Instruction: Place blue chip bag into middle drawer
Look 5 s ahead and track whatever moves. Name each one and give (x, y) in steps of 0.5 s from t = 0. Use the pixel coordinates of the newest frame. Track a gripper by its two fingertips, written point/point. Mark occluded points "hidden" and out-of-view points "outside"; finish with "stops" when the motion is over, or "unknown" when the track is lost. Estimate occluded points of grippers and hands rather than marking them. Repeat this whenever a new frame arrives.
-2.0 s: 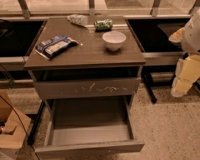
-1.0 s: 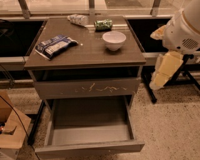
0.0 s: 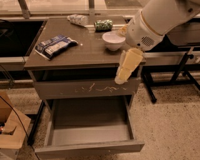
blue chip bag: (55, 47) (55, 47) (55, 47) (55, 47) (55, 47) (55, 47) (55, 47) (55, 47) (55, 47) (53, 47) (48, 47)
robot gripper with yellow fingers: (118, 82)/(117, 33) (104, 79)/(104, 35) (89, 76)/(91, 36) (73, 70)/(77, 34) (64, 66)/(68, 33) (61, 63)/(67, 33) (58, 61)/(66, 33) (50, 57)/(61, 33) (45, 55)/(57, 33) (45, 52)/(55, 36) (44, 49)/(50, 39)

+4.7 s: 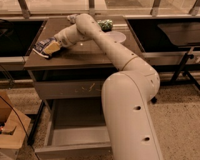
blue chip bag: (52, 47) (47, 47) (45, 46) (44, 41) (48, 42) (58, 59) (68, 76) (75, 88) (74, 92) (80, 101) (85, 110)
robot gripper with yellow fingers: (44, 52)/(54, 37) (43, 48)/(49, 40) (43, 46)/(47, 40) (44, 42)/(48, 35) (48, 44)/(51, 34) (59, 61)/(60, 50) (69, 78)/(70, 67) (75, 90)/(76, 80) (73, 94)/(74, 84) (80, 103)/(81, 94) (85, 112)/(87, 104)

